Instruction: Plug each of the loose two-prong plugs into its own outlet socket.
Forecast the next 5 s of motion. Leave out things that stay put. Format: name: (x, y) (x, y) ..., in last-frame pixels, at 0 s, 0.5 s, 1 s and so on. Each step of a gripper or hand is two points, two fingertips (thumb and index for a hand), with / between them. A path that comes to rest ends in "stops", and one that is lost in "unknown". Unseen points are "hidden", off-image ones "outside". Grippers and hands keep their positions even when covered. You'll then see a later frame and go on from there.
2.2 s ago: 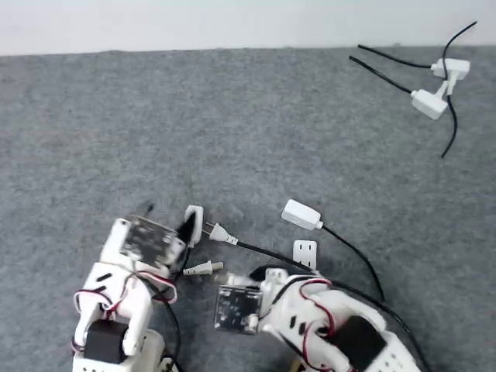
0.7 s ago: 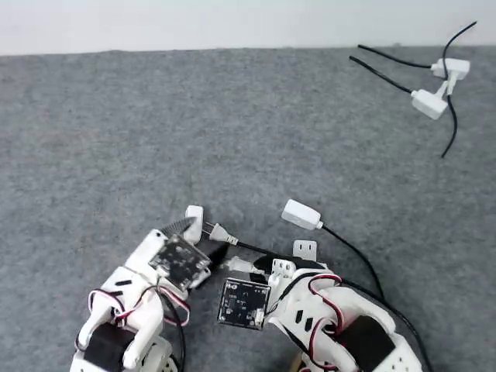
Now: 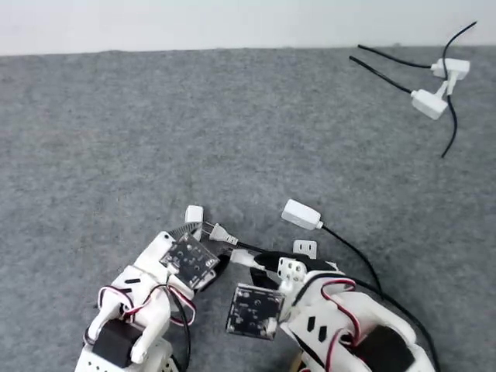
left gripper: (202, 223)/(232, 252) (205, 224)/(234, 253) (179, 208)/(213, 227) (170, 201)/(206, 219) (169, 200)/(205, 218) (188, 210)/(221, 232) (206, 219)/(237, 247) (207, 219)/(237, 247) (208, 219)/(238, 246) (187, 211)/(222, 232) (186, 211)/(221, 232)
right gripper: (250, 269)/(254, 257) (253, 271)/(257, 260) (273, 264)/(277, 253) (299, 246)/(305, 235) (315, 233)/(321, 222) (285, 242)/(291, 232) (252, 254)/(258, 243) (251, 254)/(256, 243) (260, 245)/(265, 234) (305, 241)/(310, 230) (305, 243)/(308, 232)

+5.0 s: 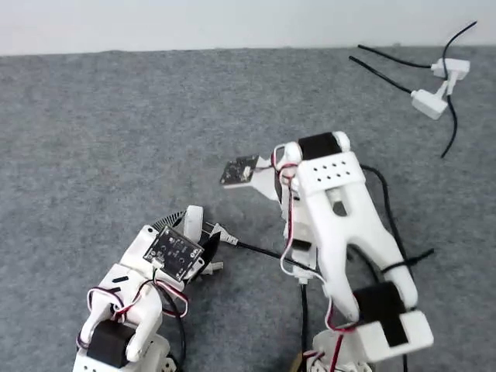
left gripper: (186, 211)/(221, 232) (191, 215)/(224, 238) (196, 219)/(227, 244) (200, 222)/(231, 249) (205, 224)/(234, 253) (191, 218)/(221, 241) (140, 202)/(177, 208) (110, 193)/(151, 188) stops
right gripper: (305, 243)/(308, 232) (282, 247)/(285, 236) (260, 252)/(263, 241) (246, 256)/(250, 242) (244, 260)/(251, 237) (246, 263)/(255, 237) (245, 286)/(258, 262) (246, 301)/(259, 280) (247, 307)/(260, 287) (249, 312)/(261, 294) (250, 315)/(260, 300)

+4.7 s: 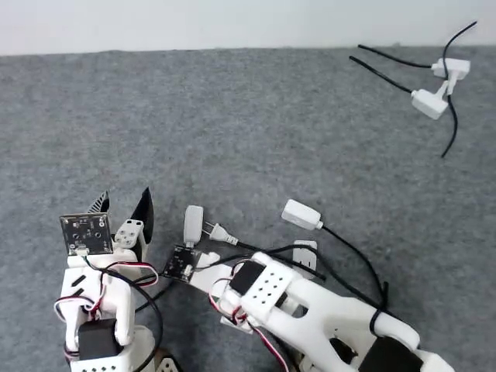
left gripper: (107, 191)/(148, 187) (107, 191)/(148, 187) (107, 191)/(148, 187) (108, 192)/(149, 187) (112, 195)/(153, 188) (171, 208)/(206, 228) (188, 222)/(223, 250) (203, 226)/(239, 253) (200, 224)/(236, 250) (198, 221)/(233, 246) (198, 221)/(233, 245)
right gripper: (250, 315)/(262, 297) (251, 314)/(259, 301) (252, 310)/(258, 299) (253, 299)/(259, 288) (253, 284)/(259, 273) (252, 274)/(257, 263) (252, 273)/(257, 262) (258, 263)/(263, 253) stops

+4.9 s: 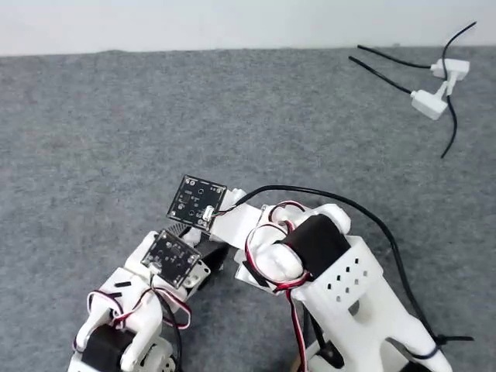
left gripper: (195, 219)/(230, 243) (210, 229)/(243, 253) (210, 229)/(243, 253) (196, 220)/(230, 241) stops
right gripper: (257, 263)/(262, 253) (257, 263)/(263, 252) (250, 269)/(255, 258) (275, 255)/(280, 244) (287, 249)/(292, 239) (297, 246)/(300, 235) (307, 243)/(308, 232) (308, 245)/(310, 234) (308, 247)/(310, 236) (312, 249)/(312, 238) (312, 256)/(312, 245)

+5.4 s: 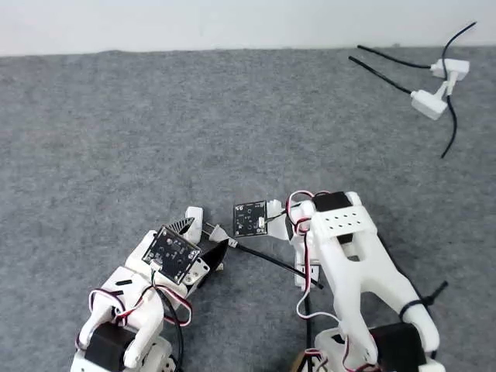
white outlet socket: (307, 269) (307, 270) (308, 270) (307, 269) (307, 268) (307, 262) (305, 265) (303, 261) (339, 254) (416, 251) (482, 162)
left gripper: (195, 218)/(229, 239) (196, 217)/(230, 238) (195, 216)/(229, 236) (187, 211)/(222, 230) (178, 206)/(215, 223) stops
right gripper: (312, 261)/(312, 250) (312, 263)/(313, 248) (313, 266)/(315, 236) (315, 253)/(334, 228) (318, 240)/(353, 219) (312, 251)/(341, 238) (308, 255)/(329, 243) stops
human hand: outside outside outside outside outside outside (449, 314)/(449, 285) (349, 248)/(338, 223) (348, 251)/(343, 224) (406, 261)/(426, 230) outside

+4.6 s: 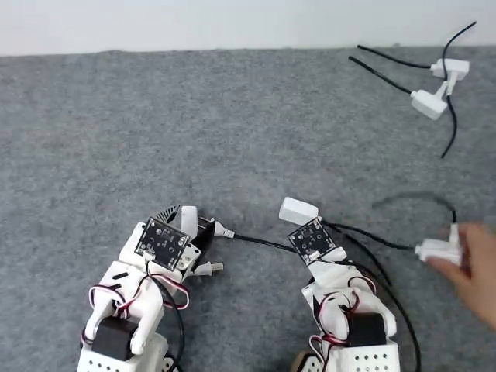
white outlet socket: (440, 252) (493, 139) (483, 91) stops
white outlet socket: (299, 212) (298, 215) (298, 215) (298, 215) (298, 215) (298, 215) (298, 215) hidden (298, 215) (298, 215) (288, 215)
left gripper: (180, 205)/(215, 221) (180, 205)/(215, 221) (181, 205)/(215, 221) (181, 205)/(215, 221) (174, 207)/(211, 221) (149, 206)/(189, 213) (123, 197)/(165, 200) (121, 195)/(162, 196) (128, 195)/(168, 198) (136, 196)/(174, 202) (138, 196)/(177, 203)
right gripper: (308, 255)/(329, 243) (308, 255)/(329, 243) (308, 255)/(329, 243) (309, 253)/(332, 239) (328, 242)/(359, 227) (345, 228)/(380, 211) (319, 227)/(348, 204) (293, 236)/(319, 210) (292, 234)/(316, 210) (296, 229)/(316, 207) (293, 229)/(306, 212)

